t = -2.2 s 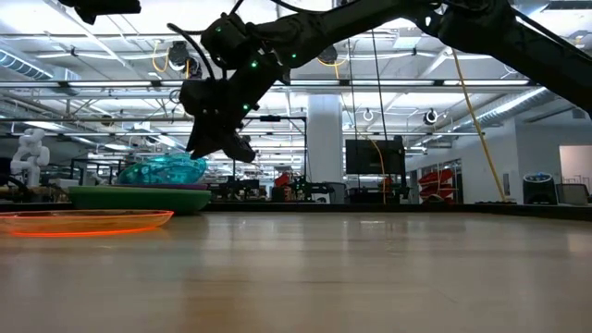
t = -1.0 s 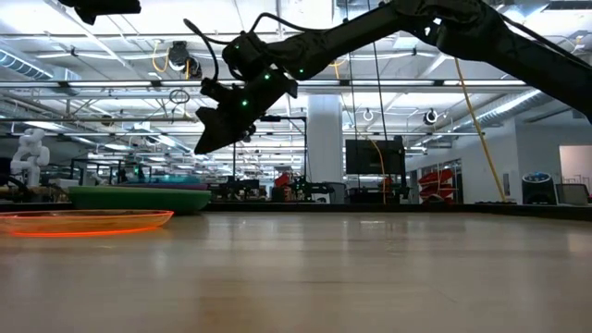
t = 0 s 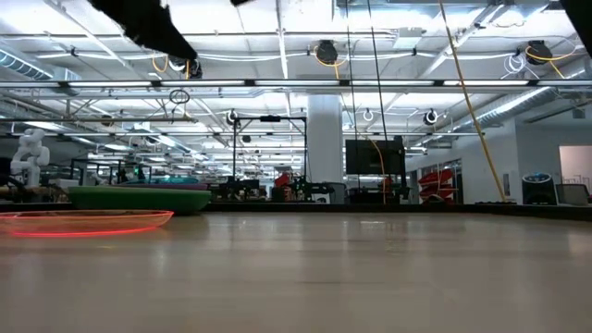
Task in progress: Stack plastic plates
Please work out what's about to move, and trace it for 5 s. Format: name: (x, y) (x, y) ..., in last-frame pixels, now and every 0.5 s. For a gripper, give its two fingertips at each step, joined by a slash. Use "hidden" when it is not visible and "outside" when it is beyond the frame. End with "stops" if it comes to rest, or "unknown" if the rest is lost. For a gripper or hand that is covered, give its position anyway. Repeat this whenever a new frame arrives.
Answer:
robot's left gripper: (195, 58)/(197, 57) (187, 100)/(187, 99) (170, 166)/(171, 167) (153, 190)/(155, 192) (144, 190)/(147, 192) (161, 172)/(161, 172) (168, 178)/(161, 177) (159, 190)/(146, 189) (162, 217)/(134, 222) (155, 218)/(137, 221) (149, 219)/(137, 221)
robot's right gripper: (233, 3)/(236, 8) (256, 2)/(256, 6) (320, 16)/(320, 19) (336, 15)/(336, 18) (336, 16)/(336, 19) (336, 16)/(336, 19) (337, 18)/(336, 21) (337, 19)/(336, 22) (337, 21)/(337, 24) (337, 29)/(337, 31) (336, 31)/(336, 33)

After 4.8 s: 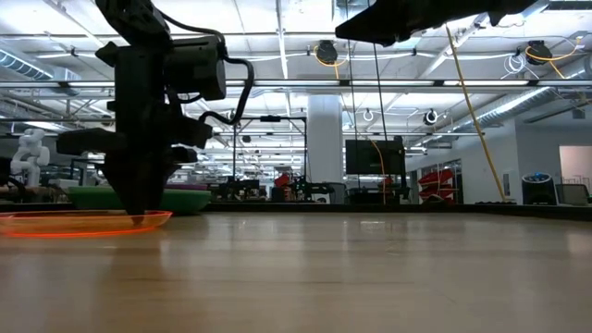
translucent orange plate: (81, 223) (82, 222) (84, 216) (86, 212) (88, 214) (132, 183) (162, 144) (155, 145) (151, 157) (150, 163) (152, 163)
robot's left gripper: (150, 219)/(138, 221) (148, 219)/(138, 220) (145, 219)/(139, 220) (142, 219)/(140, 219) (144, 204)/(143, 204) (155, 160)/(155, 160) (177, 112)/(177, 112) (145, 125)/(145, 125) (141, 143)/(141, 143) stops

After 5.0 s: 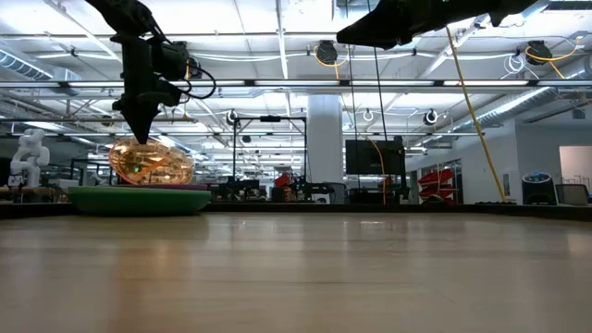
robot's left gripper: (143, 144)/(143, 144) (142, 144)/(143, 144) (142, 144)/(145, 143) (157, 130)/(160, 128) (156, 104)/(154, 99) (95, 62)/(83, 50) outside outside outside outside outside

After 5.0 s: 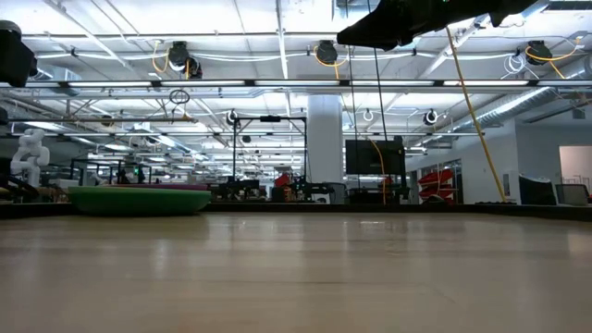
translucent pink plate: hidden hidden hidden hidden hidden hidden hidden hidden hidden (0, 190) (9, 181)
robot's left gripper: outside outside outside outside outside outside outside outside outside outside (24, 156)/(17, 156)

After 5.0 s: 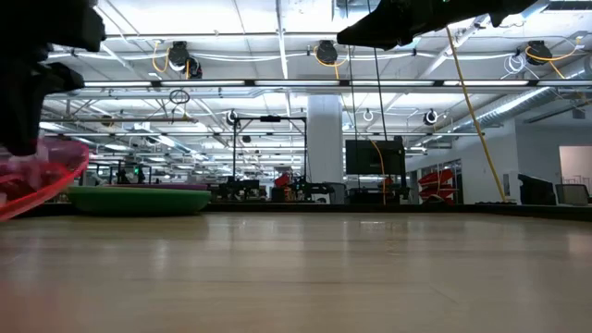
translucent pink plate: (9, 181) (18, 228) (18, 231) (18, 231) (18, 231) (18, 231) (18, 231) (18, 231) (28, 229) (32, 218) (105, 183)
robot's left gripper: (24, 156)/(17, 156) (65, 141)/(61, 141) (75, 128)/(71, 127) (55, 190)/(49, 190) (56, 193)/(51, 193) (72, 195)/(53, 199) (73, 218)/(53, 222) (69, 221)/(53, 223) (64, 215)/(63, 215) (65, 196)/(65, 196) (119, 149)/(119, 149)

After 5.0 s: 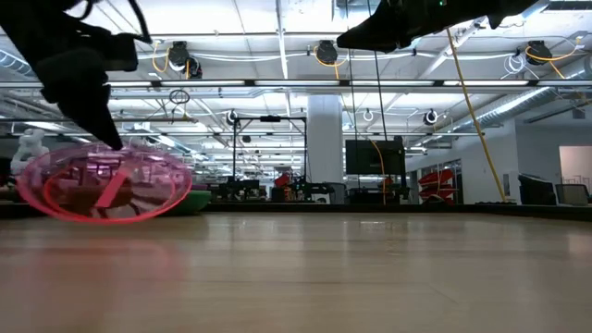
translucent pink plate: (105, 183) (153, 156) (162, 138) (146, 162) (149, 164) (149, 171) (149, 182) (149, 182) (149, 183) stops
robot's left gripper: (119, 149)/(119, 149) (141, 132)/(141, 132) (143, 119)/(143, 119) (131, 140)/(131, 140) (135, 145)/(136, 145) (135, 145)/(136, 145) (137, 145)/(139, 145) (151, 153)/(152, 153) (161, 177)/(163, 177) (154, 187)/(155, 188) (148, 188)/(149, 189)

